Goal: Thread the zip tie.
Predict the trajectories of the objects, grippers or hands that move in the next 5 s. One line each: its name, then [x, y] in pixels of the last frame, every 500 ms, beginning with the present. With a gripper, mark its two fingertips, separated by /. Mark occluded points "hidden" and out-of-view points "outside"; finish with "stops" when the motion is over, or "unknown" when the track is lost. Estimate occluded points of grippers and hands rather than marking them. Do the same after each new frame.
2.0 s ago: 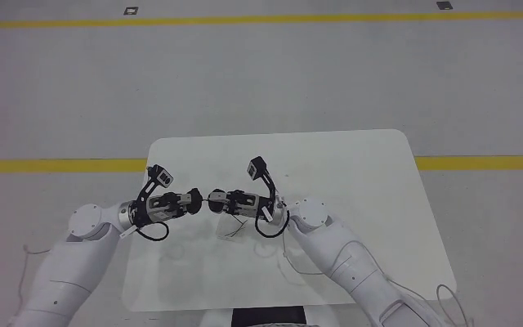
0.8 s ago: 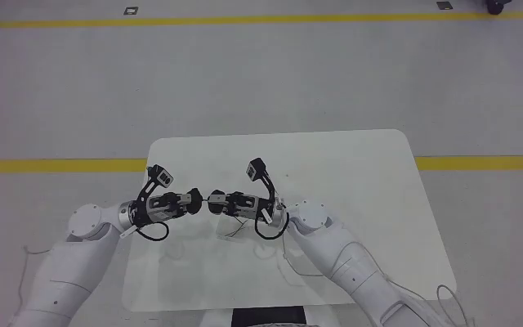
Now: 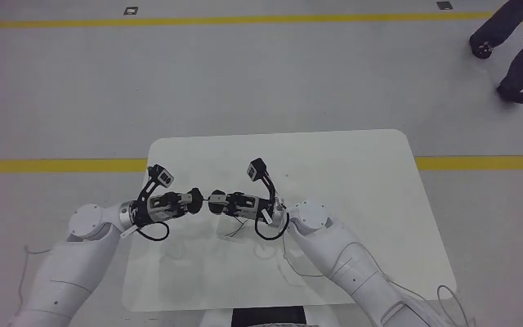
black zip tie: [195, 200] [194, 200] [193, 200] [193, 200] [190, 199] [183, 195] [183, 195] [172, 191] [165, 189] stops
robot's left gripper: [203, 197]/[203, 197] [208, 202]/[199, 191] [206, 198]/[204, 196] [206, 198]/[206, 197] [206, 198]/[206, 198] [196, 191]/[196, 191] [197, 191]/[196, 191] [185, 184]/[184, 184] [178, 183]/[178, 182] stops
robot's right gripper: [208, 199]/[208, 199] [207, 199]/[207, 199] [207, 199]/[207, 199] [207, 199]/[207, 199] [206, 199]/[206, 199] [230, 183]/[228, 197] [223, 191]/[234, 199] [211, 216]/[243, 205] [208, 226]/[243, 206] [208, 241]/[242, 210] [208, 244]/[239, 210]

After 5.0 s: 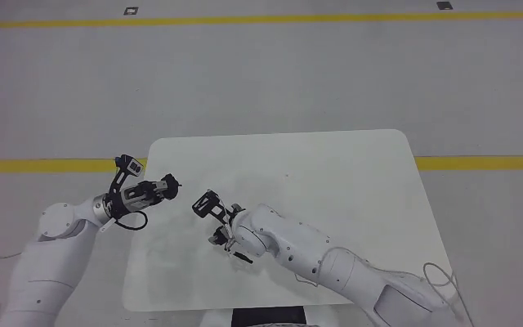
black zip tie: hidden hidden hidden hidden hidden hidden hidden hidden [238, 214] [229, 206] [218, 197]
robot's right gripper: [208, 244]/[239, 210] [208, 237]/[239, 208] [213, 230]/[232, 213] [220, 226]/[237, 212] [225, 226]/[237, 215] [227, 222]/[237, 213] [230, 219]/[240, 211] [235, 213]/[235, 213] [233, 211]/[233, 211] [229, 212]/[229, 211] [208, 188]/[208, 188]

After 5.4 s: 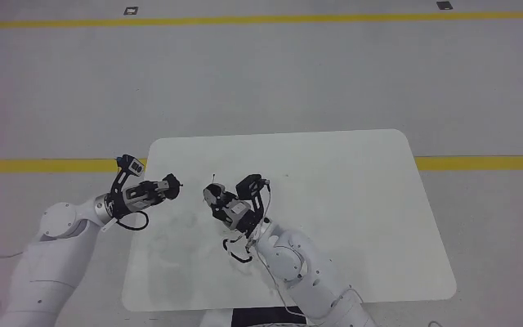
black zip tie: [167, 189] [180, 193] stops
robot's left gripper: [179, 183]/[179, 183] [192, 188]/[192, 188] stops
robot's right gripper: [203, 190]/[203, 190] [204, 181]/[204, 181] [204, 181]/[204, 181] [206, 179]/[206, 179] [200, 185]/[201, 184] [202, 179]/[203, 179] [199, 178]/[200, 178] [198, 180]/[199, 180] stops

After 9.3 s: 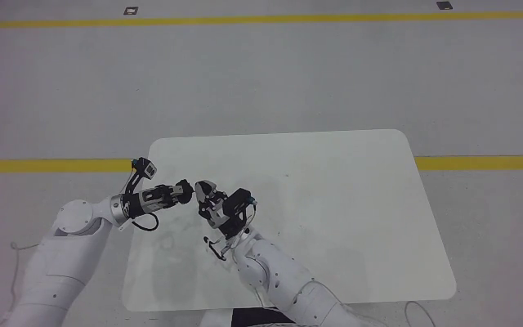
black zip tie: [197, 190] [197, 190] [196, 190] [195, 190] [195, 190] [186, 179] [187, 175] [188, 170] stops
robot's left gripper: [192, 188]/[192, 188] [192, 188]/[192, 188] [192, 188]/[192, 188] [192, 188]/[192, 188] [193, 188]/[193, 188] [183, 183]/[183, 182] [184, 180]/[183, 180] [189, 178]/[188, 178] stops
robot's right gripper: [195, 183]/[196, 183] [198, 181]/[198, 181] [197, 181]/[197, 180] [195, 200]/[225, 177] [193, 206]/[226, 181] [194, 230]/[228, 184] [186, 234]/[225, 185] [184, 218]/[221, 175] [184, 214]/[221, 171] [186, 197]/[205, 175] [187, 190]/[197, 178]

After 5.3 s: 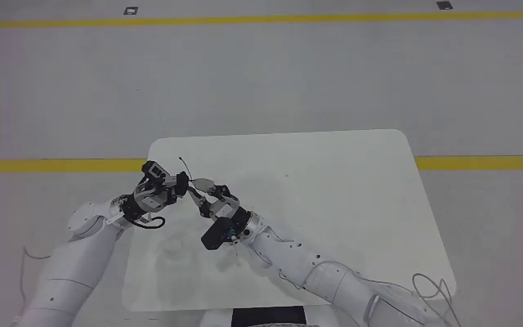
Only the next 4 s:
black zip tie: [188, 170] [192, 179] [195, 182] [201, 181] [194, 187] [194, 187] [195, 188] stops
robot's right gripper: [187, 188]/[195, 178] [193, 182]/[194, 182] [196, 182]/[196, 182] [212, 178]/[212, 177] [224, 175]/[225, 174] [214, 198]/[256, 164] [239, 189]/[289, 157] [258, 187]/[306, 155] [258, 187]/[306, 155]

